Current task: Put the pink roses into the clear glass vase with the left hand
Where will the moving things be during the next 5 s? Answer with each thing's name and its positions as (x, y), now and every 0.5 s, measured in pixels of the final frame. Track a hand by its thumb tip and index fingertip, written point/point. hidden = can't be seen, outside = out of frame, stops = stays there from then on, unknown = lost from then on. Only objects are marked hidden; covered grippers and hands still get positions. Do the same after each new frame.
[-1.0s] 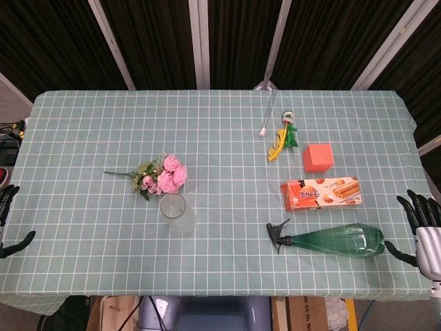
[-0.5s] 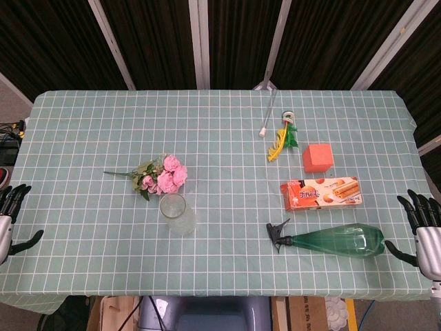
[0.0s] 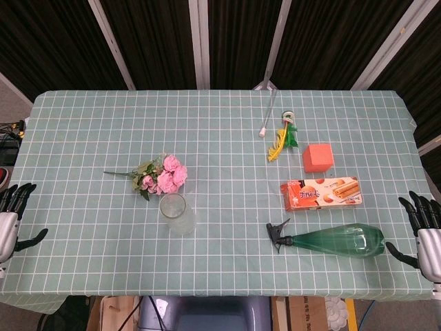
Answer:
pink rose bouquet: (158, 176) (158, 176) (158, 176) (158, 176) (158, 176) (158, 178) (155, 172) (125, 151) (110, 154) (131, 175) (155, 181)
left robot hand: (47, 230)/(36, 185) (78, 199)/(75, 153) (119, 191)/(124, 149) (145, 191)/(156, 157) (153, 189)/(164, 156) (154, 184)/(164, 162) (149, 177)/(157, 156) (117, 167)/(121, 139) (104, 182)/(106, 151) (129, 207)/(132, 177) (152, 210)/(153, 181)
right robot hand: (387, 243)/(400, 198) (386, 243)/(397, 198) (386, 243)/(398, 199) (385, 243)/(396, 199) (385, 244)/(398, 199) (386, 244)/(398, 200) (385, 245)/(394, 202) (382, 246)/(391, 203) (382, 246)/(391, 203) (384, 246)/(394, 202) (385, 245)/(396, 202)

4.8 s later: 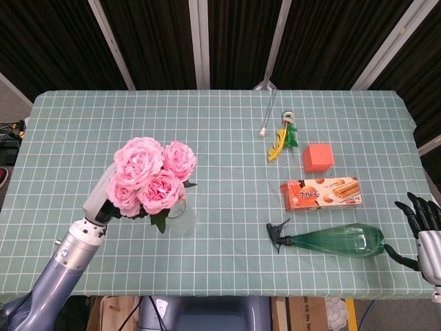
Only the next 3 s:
pink rose bouquet: (150, 180) (163, 181) (171, 192) (183, 202) stops
left robot hand: (147, 210)/(148, 181) (159, 210)/(159, 181) (166, 217)/(169, 185) (172, 227)/(184, 169) (146, 217)/(152, 153) (63, 211)/(61, 163) (56, 235)/(45, 189)

